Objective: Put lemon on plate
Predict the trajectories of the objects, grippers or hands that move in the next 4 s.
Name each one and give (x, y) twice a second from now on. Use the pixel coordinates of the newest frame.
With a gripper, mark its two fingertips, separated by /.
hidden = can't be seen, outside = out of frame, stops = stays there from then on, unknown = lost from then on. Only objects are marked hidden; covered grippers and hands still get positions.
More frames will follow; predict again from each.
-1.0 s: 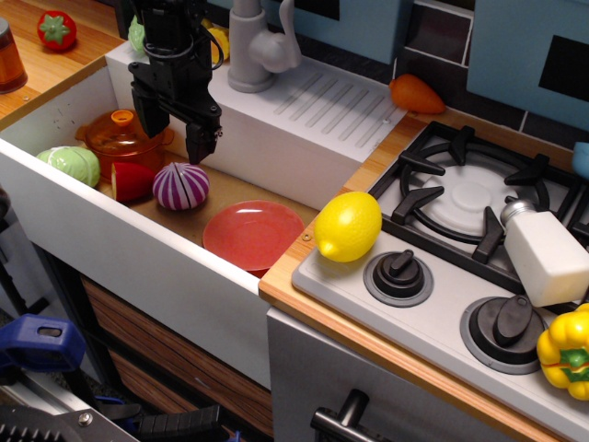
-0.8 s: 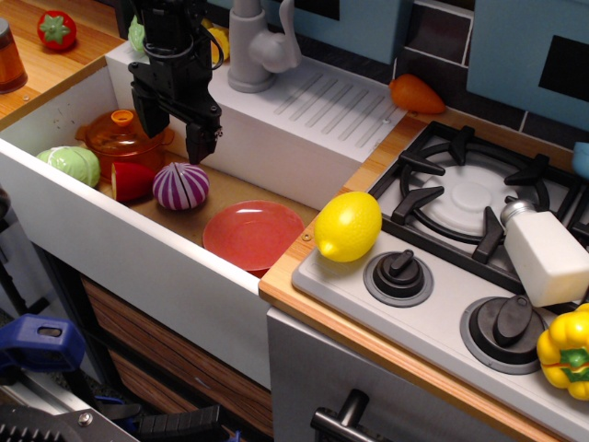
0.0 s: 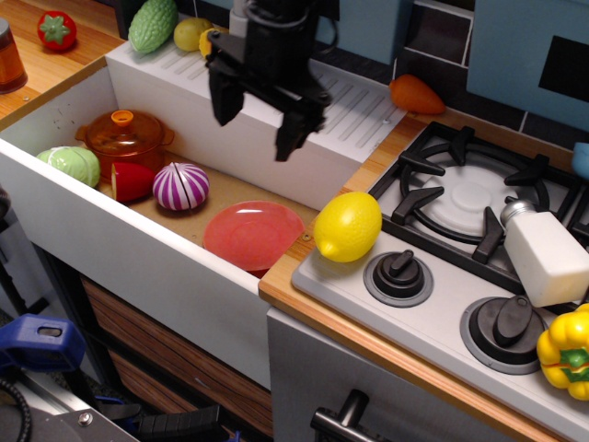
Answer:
yellow lemon: (348, 227) (348, 227) (348, 227) (348, 227) (350, 228) (297, 153) (229, 171) (238, 200) (246, 200)
black gripper: (223, 125)/(281, 161) (273, 158)/(340, 195) (299, 192)/(368, 229) (311, 206)/(378, 240) (312, 232)/(376, 261) (262, 153)/(320, 184) (203, 175)/(249, 199) (216, 200)/(257, 223) (225, 202)/(264, 222)

